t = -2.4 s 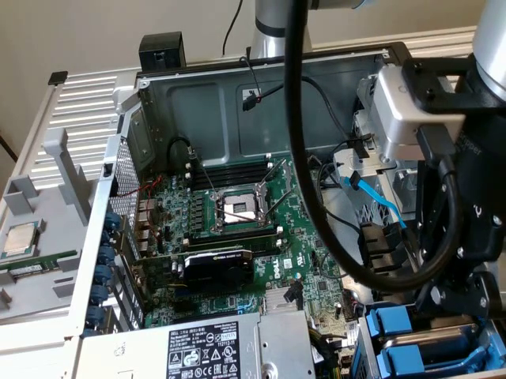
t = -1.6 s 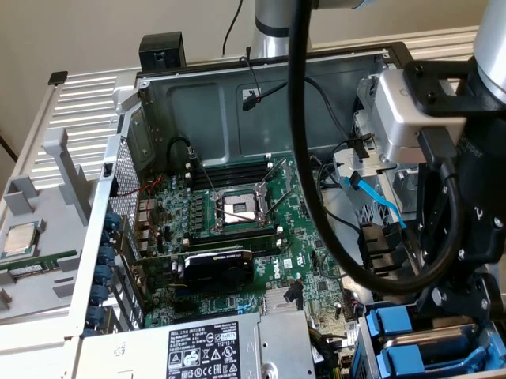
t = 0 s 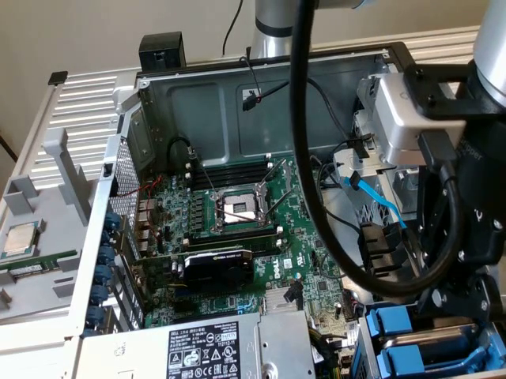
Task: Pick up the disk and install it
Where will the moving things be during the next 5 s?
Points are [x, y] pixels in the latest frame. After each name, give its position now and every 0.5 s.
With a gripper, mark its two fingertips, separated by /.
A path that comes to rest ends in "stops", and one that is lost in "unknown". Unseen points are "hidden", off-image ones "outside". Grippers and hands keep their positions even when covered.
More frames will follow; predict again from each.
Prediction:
black robot gripper: [425, 313]/[417, 294] [425, 313]/[417, 294] [425, 313]/[417, 294] [426, 313]/[418, 293] [427, 312]/[419, 291] [429, 311]/[420, 290] [429, 310]/[421, 290] [430, 310]/[421, 289] [430, 307]/[422, 287] [431, 301]/[423, 281] [432, 298]/[425, 278]

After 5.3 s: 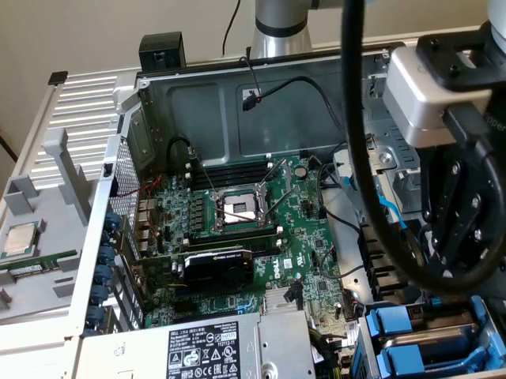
black robot gripper: [432, 297]/[425, 277] [434, 296]/[427, 277] [436, 296]/[429, 277] [437, 296]/[431, 277] [439, 296]/[432, 278] [440, 296]/[433, 278] [442, 296]/[435, 278] [444, 297]/[437, 279] [446, 297]/[440, 279] [450, 297]/[443, 279] [453, 298]/[445, 280]

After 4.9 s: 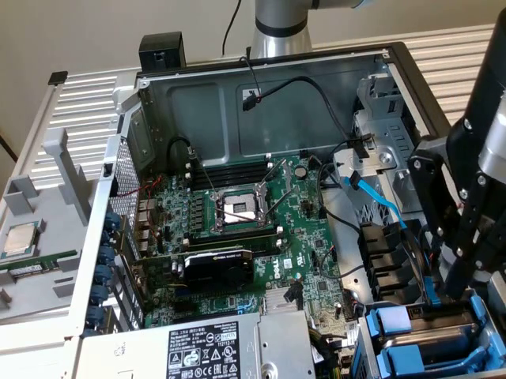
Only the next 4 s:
black robot gripper: [453, 298]/[445, 280] [455, 298]/[447, 280] [456, 299]/[448, 281] [458, 300]/[450, 282] [457, 295]/[449, 277] [456, 290]/[448, 272] [457, 289]/[449, 271] [458, 286]/[450, 269] [456, 278]/[448, 261]

